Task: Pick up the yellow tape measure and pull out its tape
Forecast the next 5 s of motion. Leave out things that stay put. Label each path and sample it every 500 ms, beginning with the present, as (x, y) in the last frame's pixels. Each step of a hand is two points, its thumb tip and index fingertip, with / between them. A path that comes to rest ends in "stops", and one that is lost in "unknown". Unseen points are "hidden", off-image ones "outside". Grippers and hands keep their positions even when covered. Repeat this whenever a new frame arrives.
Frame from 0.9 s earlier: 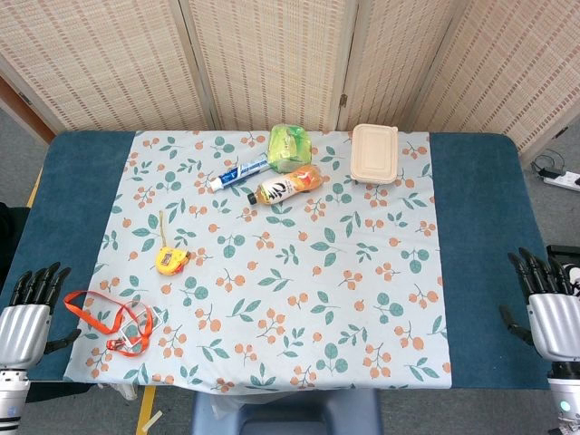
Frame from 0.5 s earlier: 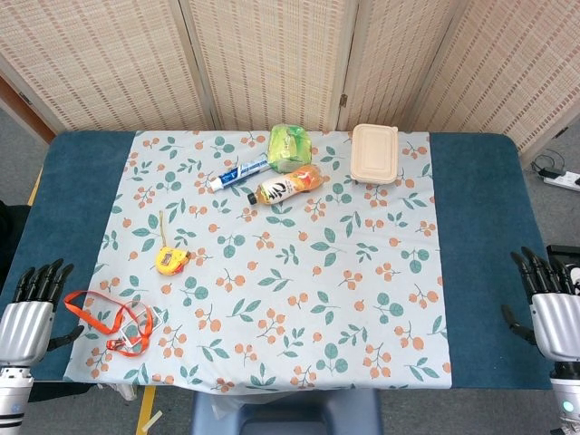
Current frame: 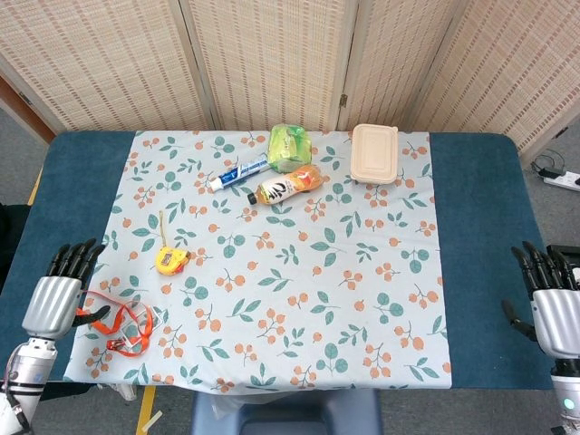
yellow tape measure: (171, 261) (171, 261) (171, 261) (171, 261) (173, 261) (193, 259) (240, 268) (267, 274) (277, 275) (281, 277) (282, 277)
left robot hand: (110, 307)/(104, 246) (157, 289)/(169, 232) (167, 283)/(181, 238) (169, 281)/(182, 242) (172, 277)/(180, 246) (194, 274)/(200, 245) (238, 286)/(248, 254) (265, 292)/(275, 259) (275, 293)/(286, 260) (278, 295)/(289, 263) (279, 295)/(291, 264)
right robot hand: (504, 301)/(513, 247) (507, 301)/(517, 247) (506, 302)/(516, 248) (504, 302)/(514, 249) (500, 301)/(509, 249) (451, 292)/(449, 249) (364, 285)/(354, 260) (321, 281)/(314, 263) (305, 278)/(299, 263) stops

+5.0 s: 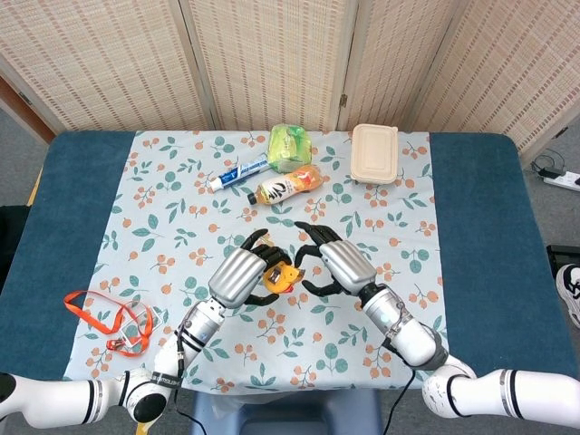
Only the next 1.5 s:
yellow tape measure: (282, 277) (277, 275) (267, 272) (237, 264)
left robot hand: (279, 295)/(291, 264) (275, 293)/(286, 260) (265, 289)/(275, 258) (237, 281)/(244, 250)
right robot hand: (303, 282)/(296, 266) (306, 283)/(307, 275) (310, 280)/(312, 274) (333, 275)/(336, 270)

